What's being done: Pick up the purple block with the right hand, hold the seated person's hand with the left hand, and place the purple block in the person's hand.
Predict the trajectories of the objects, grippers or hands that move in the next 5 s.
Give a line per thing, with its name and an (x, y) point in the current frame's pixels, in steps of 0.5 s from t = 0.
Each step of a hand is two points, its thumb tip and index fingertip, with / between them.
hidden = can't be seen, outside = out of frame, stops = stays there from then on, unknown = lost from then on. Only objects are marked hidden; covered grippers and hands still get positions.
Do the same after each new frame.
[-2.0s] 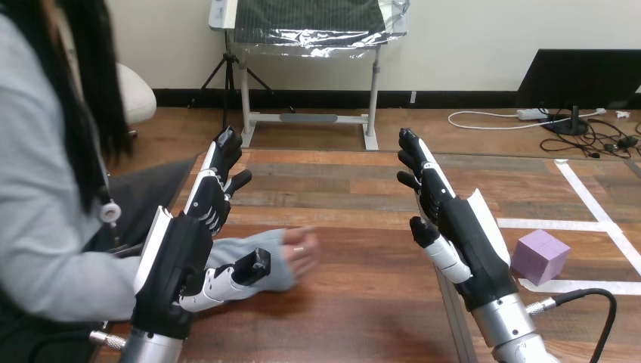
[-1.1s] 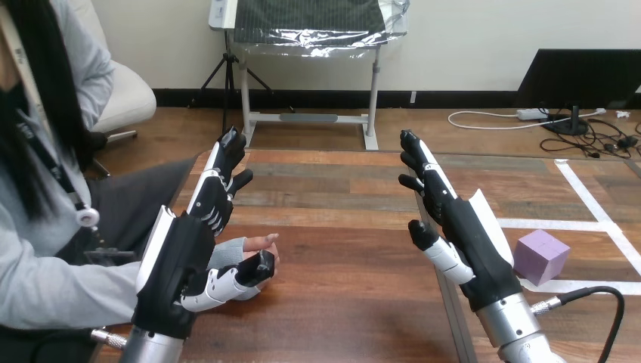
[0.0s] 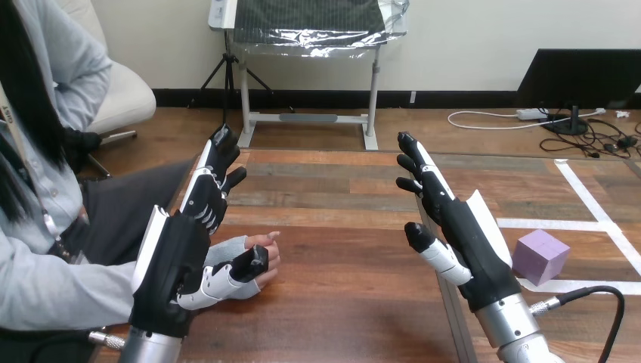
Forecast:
left robot hand: (260, 255)/(225, 126) (259, 255)/(225, 126) (257, 255)/(224, 126) (254, 256)/(222, 125) (255, 257)/(223, 126) (255, 259)/(223, 126) (257, 260)/(224, 127) (257, 262)/(224, 128) (254, 265)/(222, 130) (254, 273)/(222, 136) (251, 277)/(218, 136)
right robot hand: (411, 229)/(403, 134) (410, 228)/(404, 134) (420, 208)/(426, 116) (431, 188)/(449, 98) (449, 173)/(476, 84) (466, 170)/(501, 85) (477, 175)/(519, 97) (485, 178)/(528, 108) (492, 186)/(537, 122) (493, 205)/(535, 150) (494, 218)/(535, 170)

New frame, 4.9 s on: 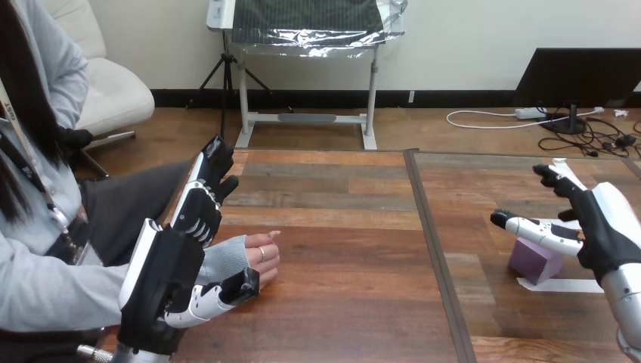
left robot hand: (251, 277)/(218, 137) (247, 278)/(214, 132) (239, 282)/(206, 131) (238, 284)/(204, 131) (238, 288)/(202, 131) (238, 292)/(201, 131) (239, 295)/(203, 130) (248, 299)/(211, 129) (246, 294)/(208, 127) (252, 290)/(212, 127) (267, 291)/(227, 131)
right robot hand: (494, 217)/(535, 167) (495, 226)/(535, 180) (497, 236)/(541, 192) (498, 245)/(543, 202) (498, 255)/(542, 215) (504, 266)/(546, 229) (518, 280)/(555, 242) (521, 285)/(560, 246) (527, 286)/(566, 247) (531, 285)/(571, 246) (529, 282)/(570, 243)

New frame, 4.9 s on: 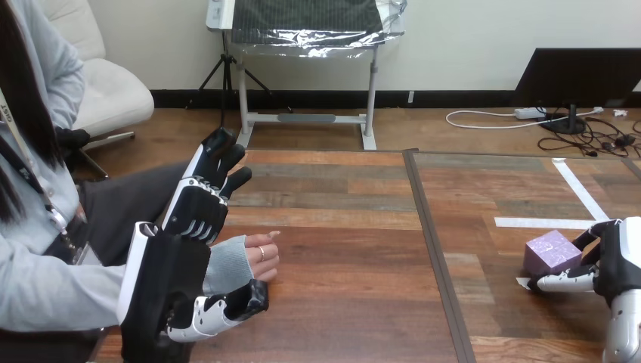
purple block: (552, 257) (547, 248) (539, 234) (517, 219) (494, 206) (471, 198) (454, 198) (440, 204) (429, 210) (423, 215) (419, 219)
left robot hand: (260, 290)/(222, 129) (295, 297)/(245, 136) (302, 292)/(250, 155) (294, 291)/(241, 161) (284, 293)/(233, 169) (269, 305)/(229, 185) (250, 313)/(220, 199) (236, 317)/(219, 211) (223, 325)/(214, 224) (215, 328)/(211, 235) (208, 328)/(207, 245)
right robot hand: (530, 284)/(571, 245) (526, 275)/(565, 236) (516, 261)/(556, 222) (494, 247)/(535, 207) (472, 235)/(513, 192) (450, 227)/(490, 183) (433, 229)/(473, 184) (418, 234)/(459, 189) (408, 240)/(448, 195) (403, 245)/(442, 198) (399, 250)/(438, 202)
person's hand: (278, 233)/(277, 250) (278, 234)/(277, 251) (278, 234)/(277, 251) (279, 234)/(278, 251) (280, 235)/(278, 251) (281, 235)/(279, 251) (281, 236)/(279, 252) (285, 242)/(281, 257) (288, 251)/(282, 264) (289, 256)/(283, 268) (290, 260)/(283, 271)

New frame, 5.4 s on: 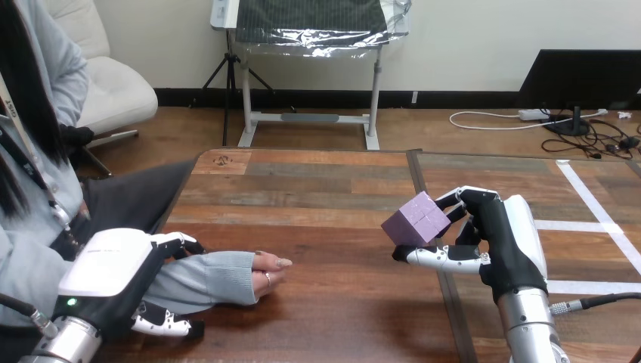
purple block: (416, 222) (412, 222) (411, 225) (409, 226) (406, 226) (401, 227) (396, 228) (385, 235) (366, 245) (355, 247) (346, 246)
left robot hand: (202, 329)/(204, 253) (198, 321)/(198, 259) (194, 317)/(193, 265) (193, 315)/(190, 268) (191, 315)/(188, 271) (194, 317)/(190, 273) (198, 320)/(194, 275) (207, 319)/(204, 273) (223, 315)/(218, 266) (237, 304)/(232, 255) (250, 293)/(244, 243)
right robot hand: (396, 254)/(435, 205) (392, 255)/(430, 205) (392, 257)/(430, 207) (390, 257)/(428, 208) (387, 257)/(425, 208) (382, 258)/(420, 209) (377, 260)/(415, 210) (366, 266)/(404, 216) (347, 278)/(384, 226) (337, 280)/(373, 228) (329, 279)/(365, 227)
person's hand: (290, 263)/(283, 273) (290, 264)/(283, 274) (289, 267)/(283, 277) (287, 271)/(280, 281) (285, 274)/(277, 285) (286, 276)/(280, 287) (288, 277)/(283, 288) (297, 268)/(301, 298) (311, 253)/(316, 297) (326, 241)/(334, 294) (340, 230)/(351, 293)

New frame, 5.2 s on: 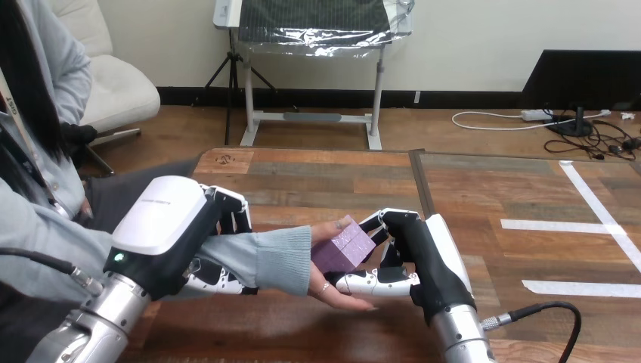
purple block: (343, 246) (343, 245) (343, 244) (344, 243) (345, 242) (346, 242) (346, 240) (346, 239) (342, 245) (324, 250) (292, 253)
left robot hand: (255, 288)/(249, 239) (259, 285)/(253, 234) (262, 282)/(257, 230) (264, 280)/(260, 227) (266, 277)/(264, 222) (267, 275)/(268, 217) (273, 274)/(273, 211) (279, 274)/(278, 206) (287, 275)/(286, 190) (295, 278)/(292, 164) (294, 285)/(285, 146)
right robot hand: (327, 279)/(362, 227) (327, 278)/(362, 226) (328, 277)/(362, 225) (329, 277)/(362, 225) (329, 277)/(362, 225) (330, 277)/(363, 225) (333, 272)/(365, 226) (336, 266)/(367, 227) (337, 263)/(364, 216) (341, 254)/(367, 197) (348, 245)/(371, 183)
person's hand: (346, 226)/(359, 292) (350, 227)/(360, 294) (353, 229)/(362, 295) (354, 228)/(363, 295) (355, 227)/(363, 297) (357, 227)/(363, 299) (358, 225)/(363, 300) (358, 223)/(364, 302) (353, 227)/(357, 300) (331, 233)/(342, 288) (293, 239)/(315, 269)

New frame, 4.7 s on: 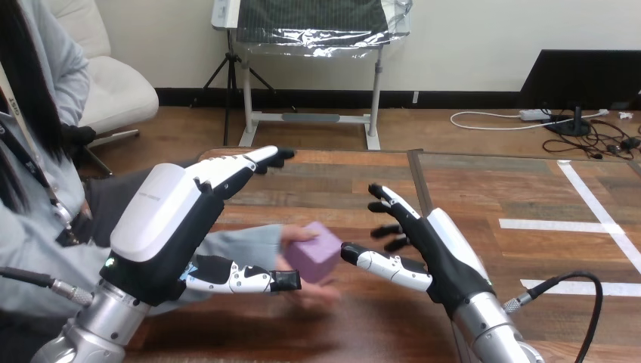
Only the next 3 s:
purple block: (314, 252) (277, 254) (272, 255) (267, 256) stops
left robot hand: (298, 280)/(293, 152) (290, 289)/(279, 142) (274, 286)/(251, 126) (257, 283)/(223, 110) (249, 274)/(208, 99) (254, 265)/(210, 99) (257, 263)/(217, 102)
right robot hand: (344, 250)/(371, 188) (351, 243)/(372, 180) (361, 230)/(378, 164) (372, 218)/(384, 148) (386, 210)/(387, 121) (400, 216)/(388, 104) (410, 222)/(393, 106)
person's hand: (317, 236)/(335, 281) (277, 241)/(302, 261) (272, 239)/(295, 257) (266, 238)/(288, 253) stops

